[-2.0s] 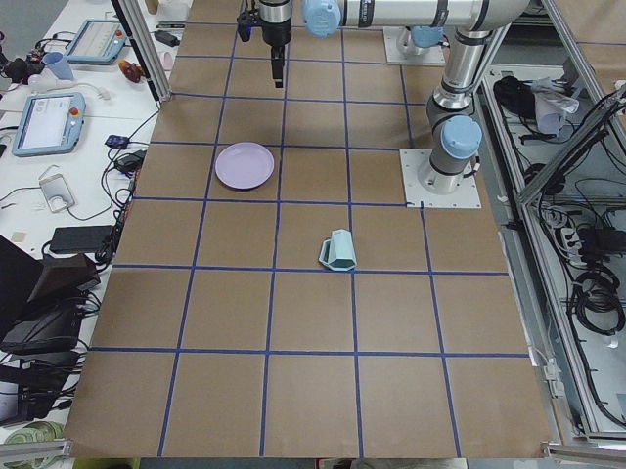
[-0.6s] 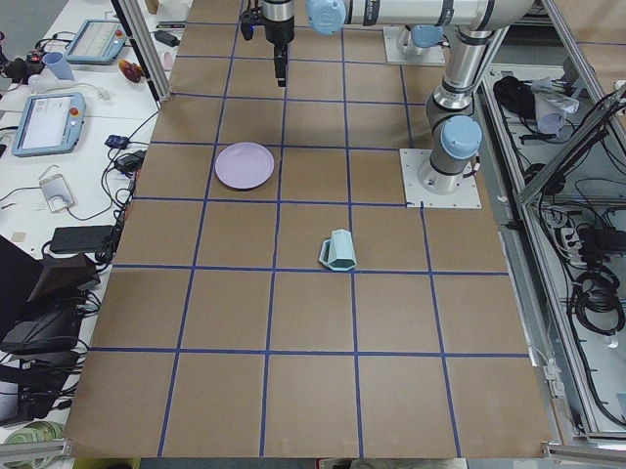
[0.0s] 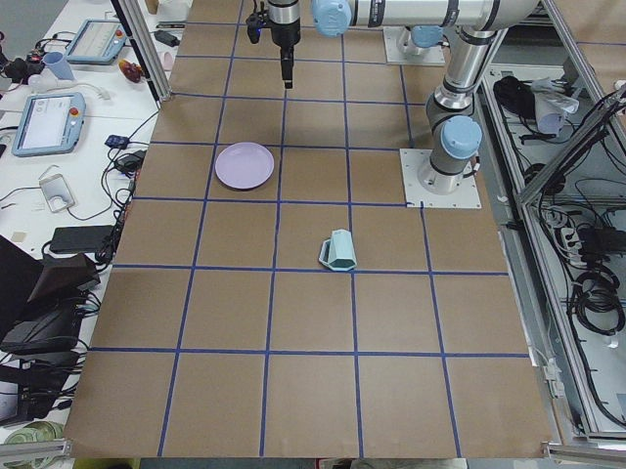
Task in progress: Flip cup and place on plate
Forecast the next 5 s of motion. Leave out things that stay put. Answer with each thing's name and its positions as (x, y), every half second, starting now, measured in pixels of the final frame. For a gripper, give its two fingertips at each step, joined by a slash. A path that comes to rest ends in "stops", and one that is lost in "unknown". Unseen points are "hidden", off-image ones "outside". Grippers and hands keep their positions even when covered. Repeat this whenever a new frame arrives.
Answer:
black robot gripper: (289, 88)/(289, 84) (290, 90)/(290, 86) (290, 98)/(290, 93) (286, 119)/(286, 114) (296, 158)/(296, 152) (309, 201)/(309, 195) (321, 244)/(321, 237) (327, 253)/(327, 246) (333, 259)/(333, 253) (337, 259)/(337, 253) (339, 255)/(339, 249)

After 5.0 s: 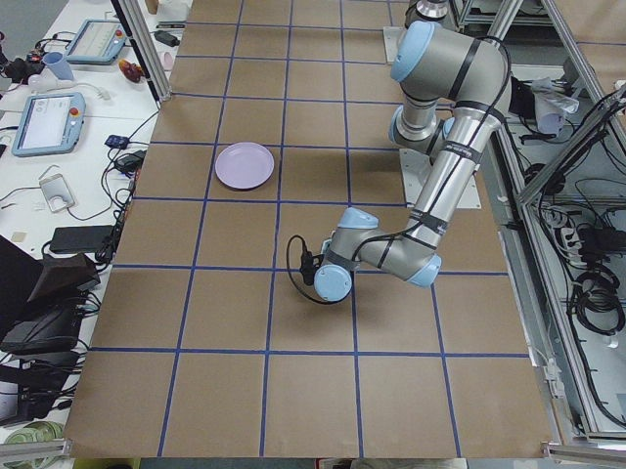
mint green faceted cup: hidden hidden hidden hidden hidden hidden (280, 214) (259, 184) (239, 153) stops
black robot gripper: (339, 255)/(339, 249) (339, 253)/(339, 249) (339, 252)/(339, 248) (335, 249)/(335, 246) (321, 243)/(321, 240) (303, 231)/(303, 228) (281, 215)/(281, 211) (261, 181)/(261, 177) (242, 147)/(242, 143) stops

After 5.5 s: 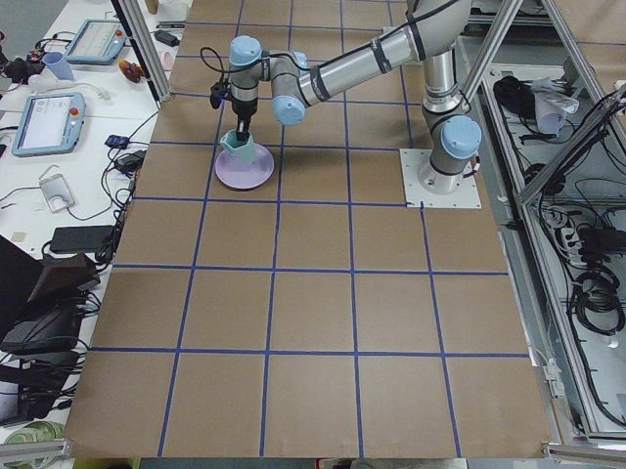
mint green faceted cup: (239, 148) (240, 153) (241, 159) stops
black robot gripper: (242, 143)/(242, 139) (242, 148)/(242, 144) (243, 153)/(243, 149) (243, 157)/(243, 153) (245, 145)/(245, 140) (247, 129)/(247, 125) (248, 114)/(248, 109) (263, 100)/(263, 96) (271, 91)/(271, 87) stops

